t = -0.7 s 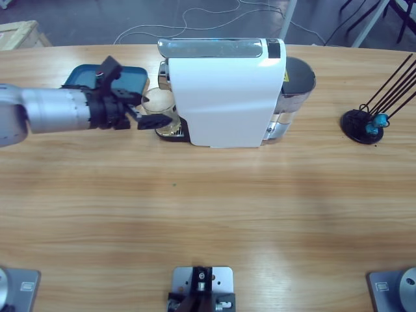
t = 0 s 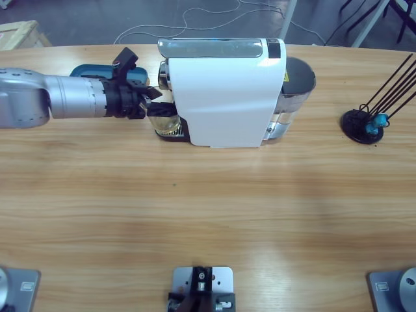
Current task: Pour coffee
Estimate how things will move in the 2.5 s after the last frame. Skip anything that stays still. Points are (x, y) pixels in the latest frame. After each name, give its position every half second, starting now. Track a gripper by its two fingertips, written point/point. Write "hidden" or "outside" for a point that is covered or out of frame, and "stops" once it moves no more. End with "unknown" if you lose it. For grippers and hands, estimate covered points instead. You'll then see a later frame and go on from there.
clear glass cup: (162, 111) (108, 95) (85, 80) stops
left gripper: (177, 109)/(162, 94) (129, 91)/(114, 80) (101, 68)/(91, 63) (106, 77)/(93, 67) (52, 63)/(38, 58) (60, 127)/(37, 108)

